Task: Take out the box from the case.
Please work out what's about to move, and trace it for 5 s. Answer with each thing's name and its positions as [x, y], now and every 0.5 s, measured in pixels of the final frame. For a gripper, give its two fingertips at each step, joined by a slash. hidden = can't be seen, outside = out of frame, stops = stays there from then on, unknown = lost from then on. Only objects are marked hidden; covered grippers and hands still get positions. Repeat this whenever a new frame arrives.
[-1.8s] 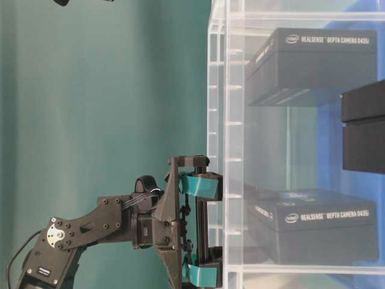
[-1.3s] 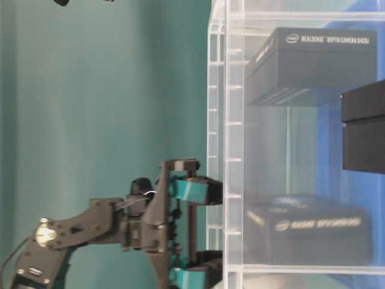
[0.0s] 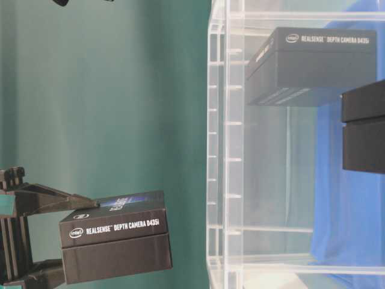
black RealSense camera box: [117, 236] [117, 236] [109, 245] [94, 271] [80, 288] [126, 288] [238, 288] [328, 288] [370, 288] [379, 288] [379, 286]
robot's left gripper: [99, 253]/[94, 207] [98, 254]/[93, 208] [95, 259]/[91, 211] outside/[65, 242] outside outside outside outside outside outside outside/[384, 278]

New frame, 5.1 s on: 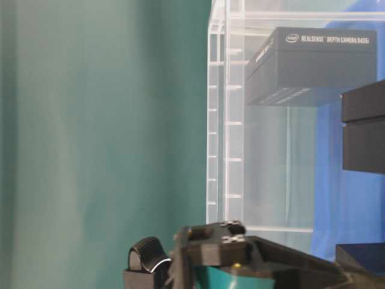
robot's left gripper: outside/[382, 278] outside/[221, 268] outside outside outside outside outside outside outside stops
robot's right gripper: outside outside outside outside outside outside outside outside [174, 50]/outside [175, 108]/[186, 44] [175, 109]/[186, 44]

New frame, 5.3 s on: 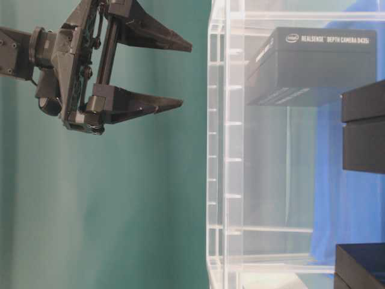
black RealSense camera box: [312, 67] [312, 67] [312, 67] [312, 67] [312, 67] [312, 67] [311, 67] [307, 66] [303, 66] [277, 64] [219, 60]
robot's right gripper: [175, 109]/[186, 44] [175, 109]/[186, 44] [175, 109]/[186, 44] [206, 102]/[216, 36] [234, 108]/[244, 43] [259, 110]/[266, 45] [269, 114]/[276, 49] [269, 109]/[277, 59] [269, 106]/[275, 56] [220, 101]/[224, 50] [157, 92]/[160, 40]

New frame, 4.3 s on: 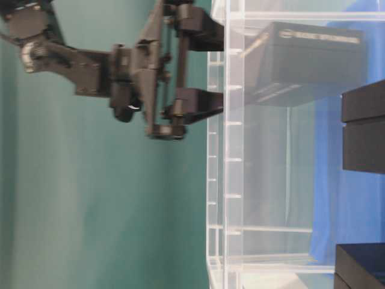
black RealSense camera box: [300, 65] [242, 61] [183, 58] [157, 55] [150, 53] [149, 53] [150, 52] [147, 46] [139, 28] [124, 4] [145, 0]
robot's right gripper: [250, 101]/[254, 50] [179, 99]/[182, 47] [135, 93]/[139, 40] [112, 88]/[116, 36] [112, 88]/[116, 36] [112, 88]/[116, 35] [113, 88]/[116, 36] [107, 89]/[111, 33] [91, 70]/outside [61, 23]/outside [79, 17]/outside

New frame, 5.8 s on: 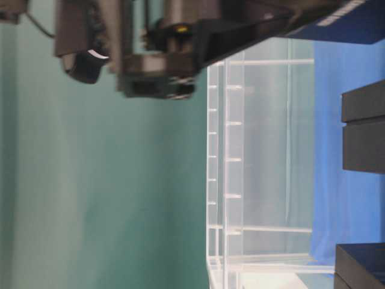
black RealSense camera box: [340, 0] [372, 0] [384, 0] stops
robot's right gripper: [320, 12]/outside outside outside [353, 2]/outside [168, 1]/outside outside outside outside outside outside outside

